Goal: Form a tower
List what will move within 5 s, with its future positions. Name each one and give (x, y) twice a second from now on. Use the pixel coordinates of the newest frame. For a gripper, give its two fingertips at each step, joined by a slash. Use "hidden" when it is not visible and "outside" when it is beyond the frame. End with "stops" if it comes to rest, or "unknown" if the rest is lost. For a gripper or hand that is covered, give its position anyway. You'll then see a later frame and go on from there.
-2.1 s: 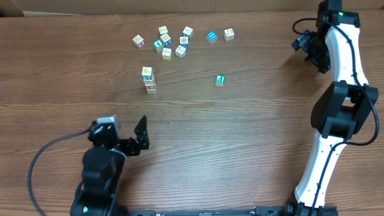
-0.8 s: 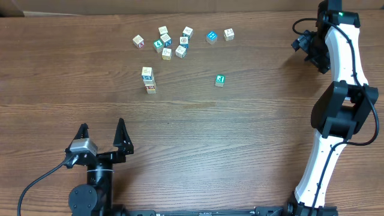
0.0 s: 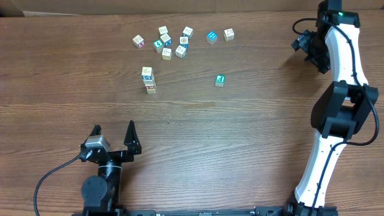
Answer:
robot's right gripper: (298, 51)/(319, 69) (298, 51)/(319, 69) (298, 51)/(319, 69) (298, 51)/(319, 69) (298, 51)/(319, 69) (298, 51)/(319, 69) (298, 51)/(319, 69) (298, 51)/(319, 69) (298, 51)/(319, 69) (298, 51)/(319, 69) (285, 46)/(307, 63)

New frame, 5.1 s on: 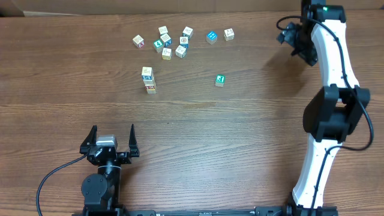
robot's right gripper: (285, 40)/(307, 57) (303, 13)/(327, 35) (282, 42)/(311, 62) (278, 82)/(307, 100) (274, 123)/(304, 139) (274, 124)/(303, 139) (274, 124)/(303, 139) (274, 124)/(304, 139) (274, 136)/(303, 151) (274, 138)/(304, 154) (271, 129)/(299, 145)

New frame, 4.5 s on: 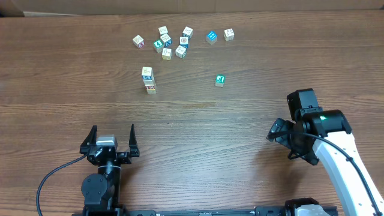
robot's right gripper: (274, 138)/(304, 154) (271, 129)/(299, 145) (274, 102)/(299, 117) (277, 100)/(300, 113) (281, 108)/(302, 117) (285, 110)/(306, 117) (284, 114)/(304, 120) (283, 115)/(303, 121) (283, 116)/(303, 122) (283, 116)/(303, 122) (278, 118)/(307, 120)

